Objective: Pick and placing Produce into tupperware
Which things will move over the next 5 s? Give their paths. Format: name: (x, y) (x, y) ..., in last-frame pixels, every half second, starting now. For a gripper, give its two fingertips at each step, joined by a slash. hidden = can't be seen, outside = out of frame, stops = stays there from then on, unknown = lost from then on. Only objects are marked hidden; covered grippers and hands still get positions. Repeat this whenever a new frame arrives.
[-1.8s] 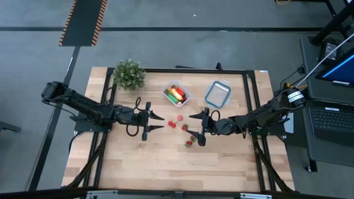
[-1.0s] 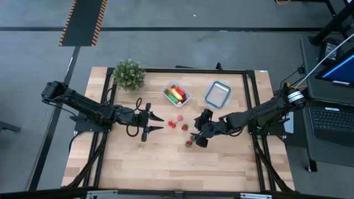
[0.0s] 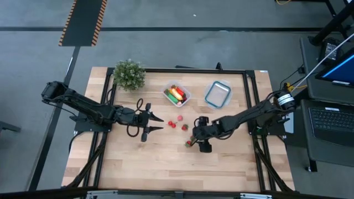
red strawberry: (193, 138) hidden hidden hidden (188, 132) stops
robot's right gripper: (196, 142)/(196, 130) (193, 145)/(193, 133) (194, 145)/(194, 133) (194, 141)/(194, 136) (193, 140)/(193, 138) (193, 144)/(193, 135) (194, 152)/(194, 143) (190, 151)/(191, 142) (188, 151)/(188, 143) (187, 150)/(187, 141) (187, 147)/(187, 142)

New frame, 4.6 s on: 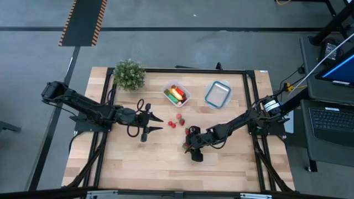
red strawberry: (186, 145) (187, 144) (187, 142) (188, 140) (191, 133) (196, 130) (202, 131) (201, 121) (196, 112) (189, 103) (182, 95)
robot's right gripper: (187, 150)/(187, 141) (187, 146)/(187, 142) (186, 147)/(186, 142) (188, 142)/(188, 138) (191, 135)/(192, 131) (195, 133)/(195, 128) (201, 134)/(200, 129) (200, 122)/(201, 118) (194, 115)/(195, 111) (188, 106)/(189, 102) (182, 100)/(183, 97)

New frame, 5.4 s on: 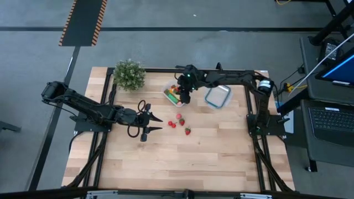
robot's right gripper: (177, 94)/(177, 91) (176, 90)/(177, 87) (176, 89)/(177, 86) (173, 88)/(175, 84) (171, 94)/(172, 91) (178, 107)/(179, 102) (187, 125)/(187, 120) (191, 136)/(190, 131) (192, 134)/(193, 130) (191, 137)/(192, 134) (188, 136)/(189, 134)

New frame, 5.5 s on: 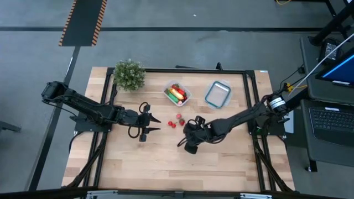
robot's right gripper: (186, 135)/(187, 132) (185, 135)/(189, 129) (184, 136)/(191, 131) (184, 134)/(191, 129) (182, 134)/(189, 129) (183, 134)/(189, 130) (186, 133)/(189, 131) (185, 133)/(188, 130) (186, 128)/(189, 125) (191, 129)/(194, 125) (195, 134)/(198, 131)

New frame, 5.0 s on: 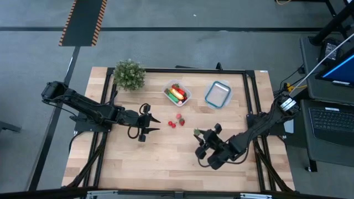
red strawberry: (197, 133) (196, 133) (191, 129) (188, 120) (186, 109) (189, 101) (185, 96) (183, 93) stops
robot's right gripper: (195, 134)/(198, 131) (193, 136)/(195, 132) (189, 132)/(190, 128) (185, 126)/(186, 122) (185, 113)/(185, 109) (187, 104)/(187, 100) (184, 100)/(185, 96) (183, 96)/(184, 93) (184, 98)/(184, 94) (184, 98)/(186, 94) (180, 95)/(183, 89)

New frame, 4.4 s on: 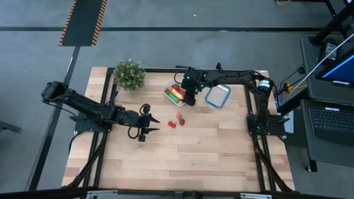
robot's left gripper: (160, 123)/(159, 129) (161, 123)/(160, 129) (161, 123)/(161, 128) (162, 119)/(162, 124) (167, 120)/(167, 125) (169, 123)/(168, 128) (170, 123)/(168, 128) (170, 122)/(168, 127) (169, 125)/(167, 130) stops
robot's right gripper: (185, 98)/(185, 94) (182, 97)/(184, 91) (180, 101)/(181, 95) (191, 116)/(190, 109) (200, 124)/(198, 116) stops

